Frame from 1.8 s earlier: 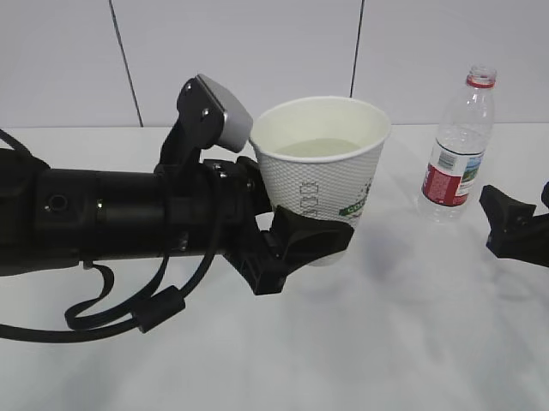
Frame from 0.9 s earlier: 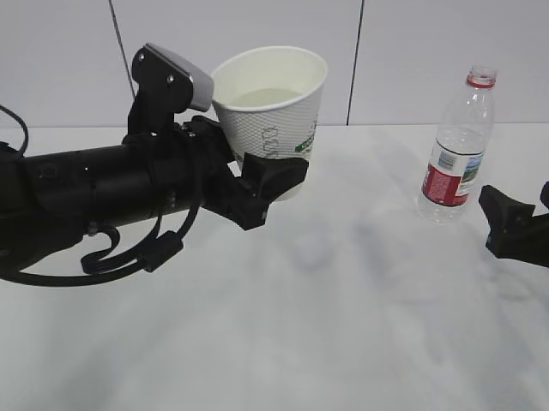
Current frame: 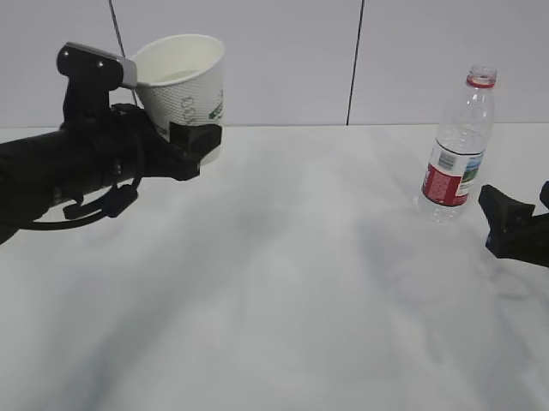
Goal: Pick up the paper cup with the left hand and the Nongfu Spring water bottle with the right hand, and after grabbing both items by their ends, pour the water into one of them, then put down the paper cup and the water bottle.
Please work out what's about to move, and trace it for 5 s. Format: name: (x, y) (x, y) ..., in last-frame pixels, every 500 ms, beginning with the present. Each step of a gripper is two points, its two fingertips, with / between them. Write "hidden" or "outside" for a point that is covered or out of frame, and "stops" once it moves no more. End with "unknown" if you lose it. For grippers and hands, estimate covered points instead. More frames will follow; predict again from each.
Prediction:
white paper cup: (183, 97) (132, 91) (106, 95) (94, 115) (92, 140) (100, 153) (112, 163) (115, 165) stops
robot's left gripper: (181, 122)/(214, 133) (132, 116)/(166, 122) (107, 121)/(140, 123) (92, 138)/(125, 138) (91, 162)/(124, 161) (100, 175)/(131, 173) (112, 184)/(141, 182) (111, 183)/(149, 182) (106, 185)/(146, 184) (88, 194)/(130, 193) (64, 179)/(109, 177)
robot's right gripper: (487, 197)/(540, 193) (487, 196)/(540, 193) (484, 197)/(536, 193) (483, 196)/(535, 193) (483, 197)/(534, 193) (480, 197)/(532, 193) (480, 197)/(531, 193) (477, 198)/(528, 193) stops

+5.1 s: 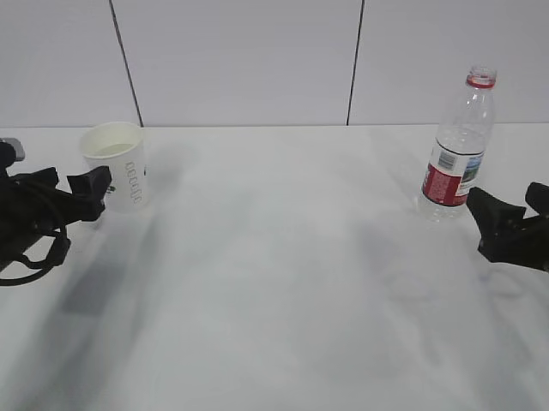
robot's left gripper: (60, 174)/(105, 173) (30, 126)/(78, 124) outside/(25, 67) outside outside outside stops
robot's right gripper: (475, 198)/(526, 193) (496, 170)/outside (521, 155)/outside outside outside outside outside outside stops

